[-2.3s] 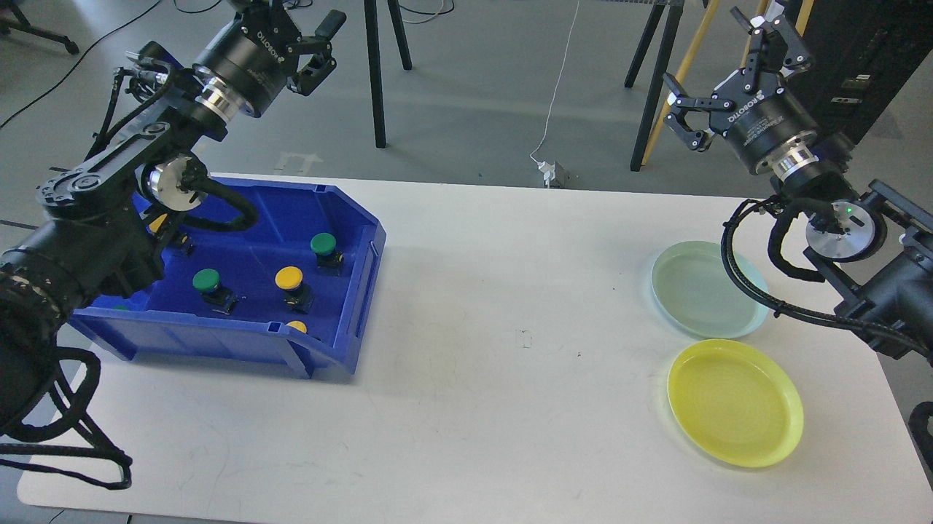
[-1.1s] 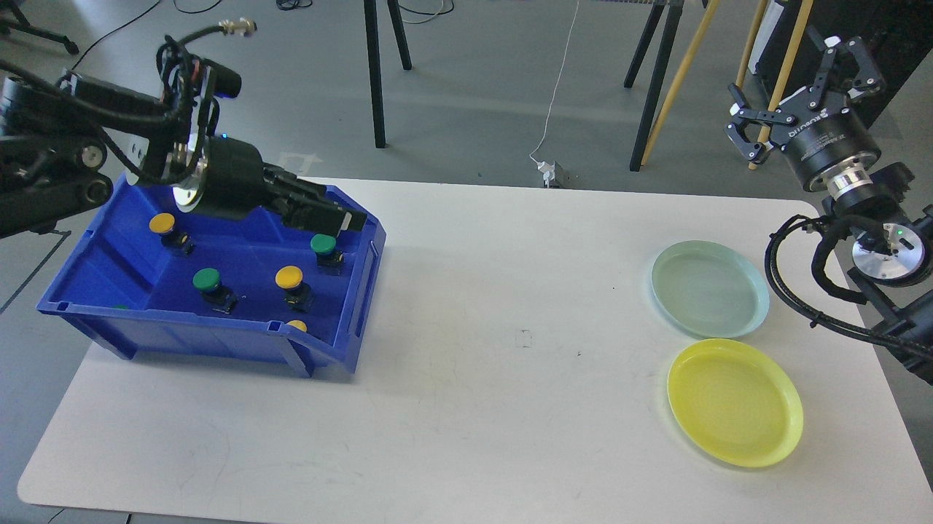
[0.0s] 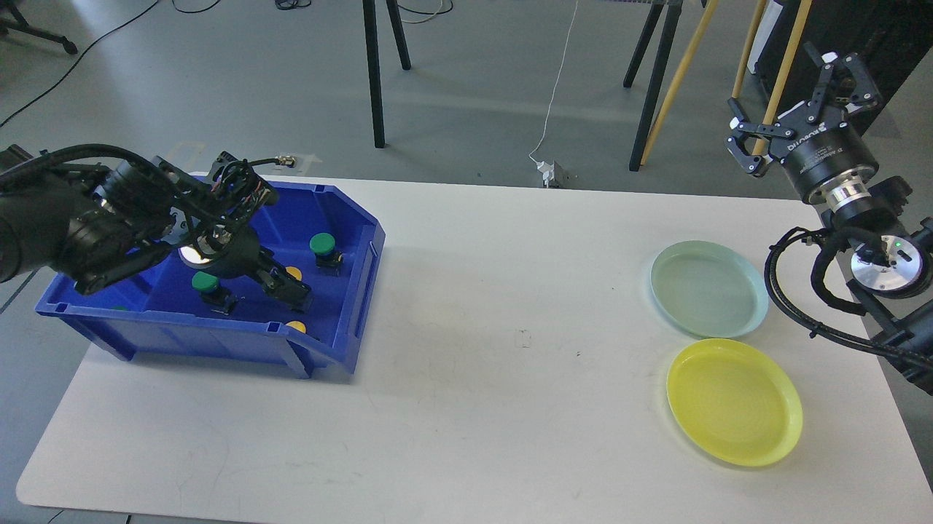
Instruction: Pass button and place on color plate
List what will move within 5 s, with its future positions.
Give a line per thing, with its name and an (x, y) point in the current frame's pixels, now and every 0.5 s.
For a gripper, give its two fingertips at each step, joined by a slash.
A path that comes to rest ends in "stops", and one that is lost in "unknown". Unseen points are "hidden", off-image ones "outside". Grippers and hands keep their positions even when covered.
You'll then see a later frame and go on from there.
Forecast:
yellow push button: (293, 288) (293, 288) (294, 289) (385, 242) (509, 178) (622, 139) (634, 147) (633, 145) (631, 142) (687, 209) (730, 340)
robot's left gripper: (294, 288)/(258, 256) (309, 290)/(281, 267) (297, 286)/(275, 270) (282, 267)/(275, 261) (380, 101)/(374, 104) (598, 136)/(591, 143) (609, 144)/(602, 152) (609, 143)/(602, 150) (611, 136)/(592, 158) (551, 56)/(530, 106) (386, 182)/(344, 157)
robot's right gripper: (806, 44)/(735, 95) (807, 51)/(737, 101) (809, 56)/(739, 105) (817, 56)/(745, 105) (863, 27)/(781, 78) (754, 70)/(694, 138) (698, 99)/(648, 164) (661, 103)/(639, 135) (634, 123)/(634, 124) (680, 166)/(680, 166) (734, 352)/(734, 352)

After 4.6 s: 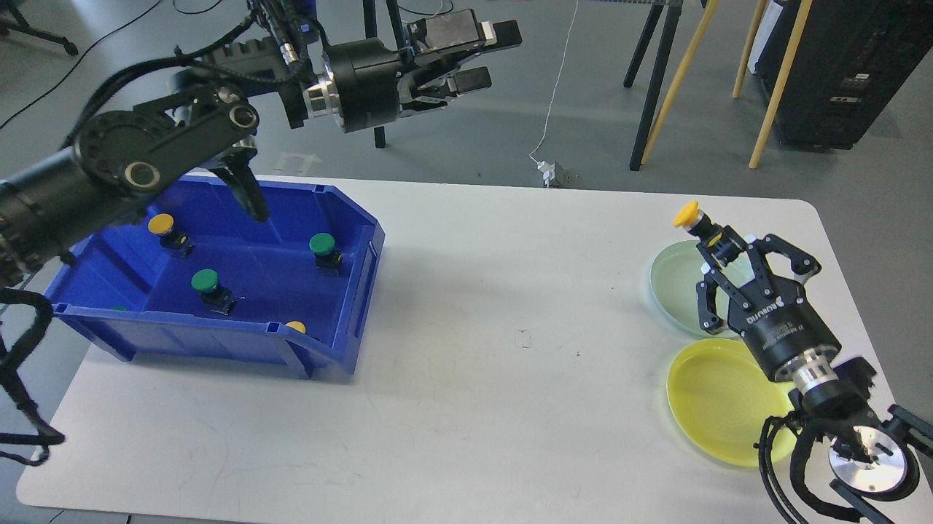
yellow push button: (710, 236) (738, 381) (743, 402) stops
green push button: (214, 291) (214, 291) (214, 291) (214, 291) (214, 291) (214, 292) (219, 290) (223, 271) (283, 209) (476, 149) (592, 137)
robot's left gripper: (512, 43)/(486, 85) (330, 214)/(293, 172) (228, 268)/(189, 227) (211, 288)/(168, 252) (219, 301)/(176, 269) (220, 300)/(190, 280) (202, 292)/(199, 290) (207, 283)/(205, 282) (250, 190)/(248, 189) (488, 64)/(486, 65) (565, 151)/(563, 152)
robot's right gripper: (711, 223)/(711, 224) (746, 372)/(731, 378) (812, 311)/(737, 330) (905, 62)/(800, 110) (877, 77)/(779, 126) (873, 95)/(777, 142) (870, 101)/(776, 147) (867, 112)/(775, 158) (865, 113)/(773, 159) (801, 110)/(734, 170) (695, 95)/(648, 161)

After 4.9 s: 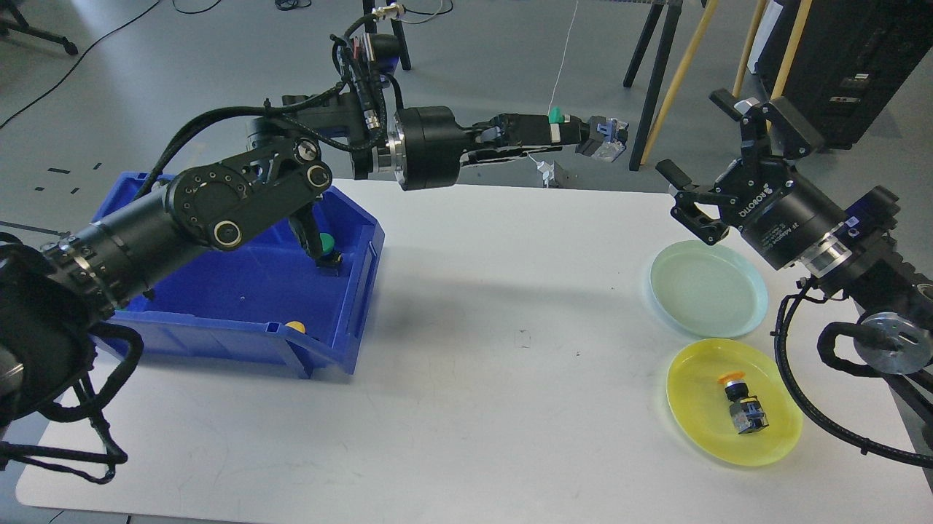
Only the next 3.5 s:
green push button: (590, 135) (602, 147) (595, 144) (590, 144) (593, 144) (668, 162) (731, 226) (745, 271)
robot's left gripper: (563, 145)/(561, 146) (575, 156)/(573, 157) (569, 152)/(567, 153) (564, 150)/(562, 151) (570, 122)/(543, 141) (553, 96)/(526, 125) (534, 91)/(510, 123) (473, 48)/(462, 96)
robot's right gripper: (709, 92)/(659, 158) (631, 108)/(596, 174) (608, 115)/(588, 154) (594, 125)/(587, 138) (598, 123)/(595, 130) (666, 125)/(663, 129) (792, 258)/(791, 263) (770, 242)/(757, 292)

